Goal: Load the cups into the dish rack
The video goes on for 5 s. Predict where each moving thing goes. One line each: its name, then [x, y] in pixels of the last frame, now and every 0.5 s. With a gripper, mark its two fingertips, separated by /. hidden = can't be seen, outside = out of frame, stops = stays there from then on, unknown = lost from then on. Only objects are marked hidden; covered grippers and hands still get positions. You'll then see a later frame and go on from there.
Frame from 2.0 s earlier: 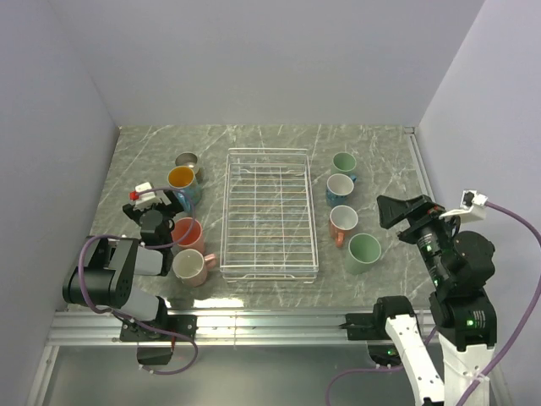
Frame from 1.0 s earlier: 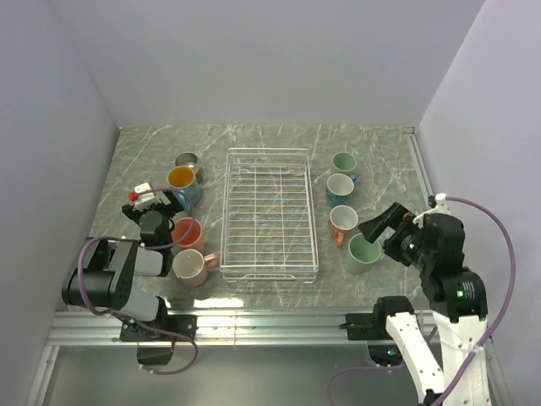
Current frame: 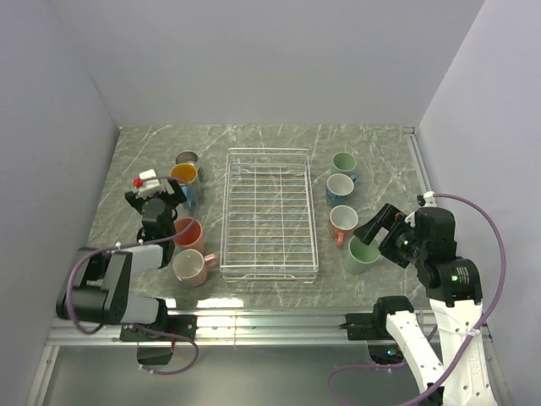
large light green cup: [362, 254] [362, 254] [362, 254] [359, 247] [344, 213] [329, 179] [305, 185] [297, 189] [292, 177] [297, 223] [299, 243]
robot's left gripper: [145, 190]/[173, 181] [137, 170]/[166, 159] [163, 182]/[189, 172] [194, 171]/[217, 166] [204, 180]/[231, 177] [250, 175]/[258, 173] [273, 179]/[272, 179] [285, 183]/[285, 183] [277, 171]/[288, 172] [277, 206]/[297, 214] [290, 234]/[310, 249]
robot's right gripper: [355, 231]/[379, 246] [354, 235]/[378, 251] [370, 239]/[390, 253] [366, 261]/[374, 267] [375, 244]/[376, 245] [337, 190]/[337, 191] [316, 188]/[316, 188] [307, 194]/[307, 195] [330, 186]/[344, 197] [370, 222]/[390, 234] [370, 229]/[390, 240]

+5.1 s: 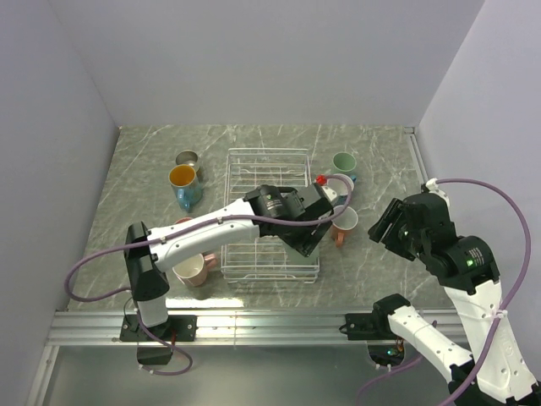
salmon floral mug: [342, 224] [342, 224] [342, 224] [342, 224] [342, 224] [342, 224] [342, 224] [341, 224] [340, 221] [319, 187] [300, 177]
robot's left gripper: [288, 234]/[308, 249] [279, 243]/[298, 259] [294, 243]/[312, 259] [290, 241]/[308, 257] [288, 243]/[306, 261] [296, 230]/[322, 252] [277, 210]/[308, 227] [263, 207]/[295, 220] [242, 197]/[274, 204] [242, 175]/[263, 179] [261, 184]/[263, 192]
robot's right gripper: [370, 230]/[390, 240] [368, 232]/[388, 242] [367, 238]/[386, 247] [365, 239]/[384, 247] [360, 239]/[379, 247] [347, 232]/[366, 240] [349, 221]/[365, 228] [352, 227]/[354, 228] [356, 223]/[356, 223] [328, 183]/[328, 184] [310, 175]/[310, 175]

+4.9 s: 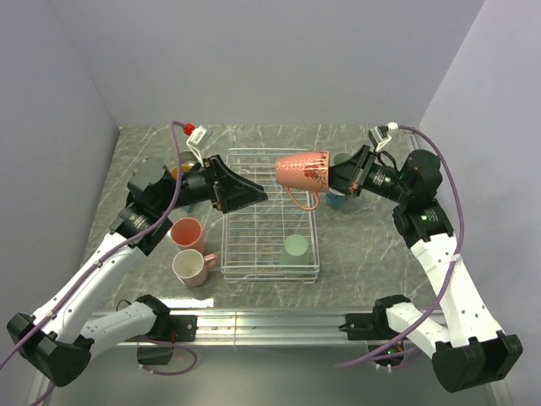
salmon floral mug: [303, 175] [292, 181] [283, 186] [285, 185] [265, 193] [258, 219] [256, 237] [258, 248] [262, 258] stops
robot's left gripper: [262, 188]/[266, 193] [264, 178]/[264, 187] [273, 180]/[274, 187] [274, 179]/[277, 184] [249, 182]/[261, 189] [245, 206]/[262, 217] [243, 224]/[259, 239] [250, 233]/[263, 251] [257, 245]/[267, 263] [259, 246]/[269, 266] [264, 243]/[277, 268]
robot's right gripper: [314, 174]/[314, 174] [303, 179]/[303, 179] [291, 184]/[291, 184] [289, 183]/[290, 185] [319, 203]/[331, 210] [335, 221]/[348, 227] [336, 228]/[348, 234] [335, 231]/[347, 237] stops

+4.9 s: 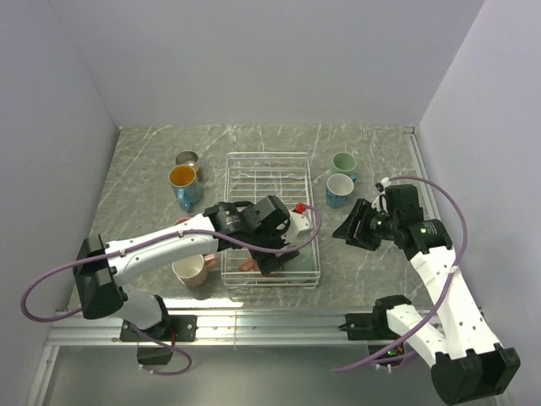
blue flower mug with white interior: [340, 190] [340, 190] [340, 190] [340, 190] [337, 191] [343, 177] [322, 160] [300, 160] [291, 172] [287, 184] [287, 183]
small light green cup: [343, 166] [343, 166] [343, 166] [343, 166] [323, 155] [294, 151] [274, 154] [268, 156] [269, 151] [271, 139] [273, 131]
robot's left gripper: [264, 243]/[277, 268] [268, 233]/[284, 259] [247, 204]/[268, 226] [245, 210]/[267, 229] [240, 210]/[263, 228] [248, 200]/[271, 217] [265, 181]/[275, 191] [281, 177]/[278, 182] [281, 174]/[279, 177] [280, 172]/[276, 175] [278, 181]/[278, 183]
robot's right gripper: [334, 234]/[346, 240] [339, 212]/[352, 218] [347, 196]/[362, 202] [344, 190]/[357, 196] [349, 195]/[349, 195] [359, 187]/[359, 187] [330, 158]/[330, 158] [316, 162]/[316, 162] [305, 174]/[305, 174] [300, 187]/[300, 187] [301, 186]/[301, 186]

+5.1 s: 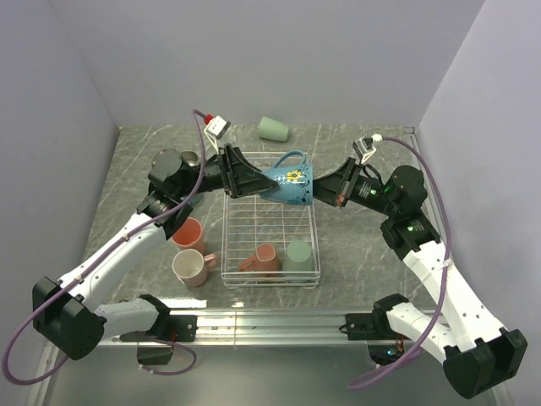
blue flower mug with white interior: [287, 183] [290, 185] [262, 180] [254, 214] [248, 234] [242, 241] [242, 251] stops
small light green cup: [273, 129] [273, 131] [270, 140] [270, 150] [270, 156] [270, 155] [270, 148] [270, 138] [272, 132] [271, 135] [270, 143]
robot's left gripper: [278, 181]/[278, 183] [279, 180]/[280, 181] [253, 162]/[266, 163] [240, 206]/[258, 209] [236, 218]/[255, 223] [231, 224]/[250, 229] [231, 237]/[249, 242] [229, 229]/[256, 237] [236, 171]/[266, 177] [231, 110]/[248, 101] [244, 126]/[254, 115]
robot's right gripper: [301, 185]/[301, 185] [301, 185]/[303, 189] [317, 212]/[325, 216] [323, 224]/[333, 228] [320, 224]/[330, 227] [320, 224]/[329, 227] [319, 225]/[328, 229] [323, 232]/[331, 234] [326, 236]/[335, 238] [334, 228]/[346, 231] [330, 216]/[342, 219]

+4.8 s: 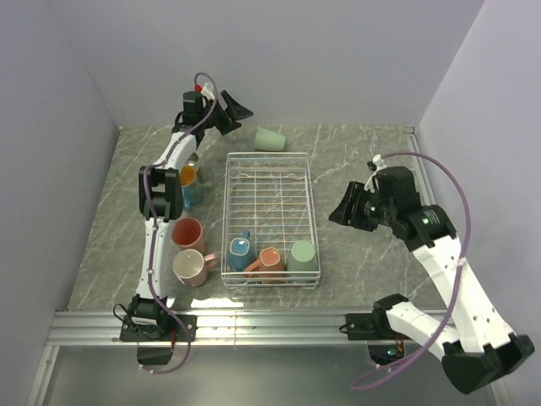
small light green cup: [270, 140] [270, 149] [279, 155] [286, 155] [290, 151] [302, 151] [316, 155] [318, 157] [320, 157] [321, 157] hidden
robot's left gripper: [242, 125]/[252, 114] [246, 136]/[257, 127] [260, 162]/[271, 154] [262, 157]/[272, 149] [276, 139]/[285, 132] [276, 139]/[285, 132] [268, 135]/[279, 126] [247, 94]/[257, 84] [237, 108]/[249, 100] [231, 134]/[245, 127] [232, 140]/[246, 134]
robot's right gripper: [330, 217]/[343, 220] [330, 211]/[343, 215] [336, 211]/[349, 214] [338, 216]/[351, 219] [340, 218]/[353, 220] [340, 217]/[353, 220] [325, 129]/[346, 139] [309, 153]/[329, 166] [305, 158]/[325, 171] [310, 159]/[324, 169] [313, 162]/[327, 170]

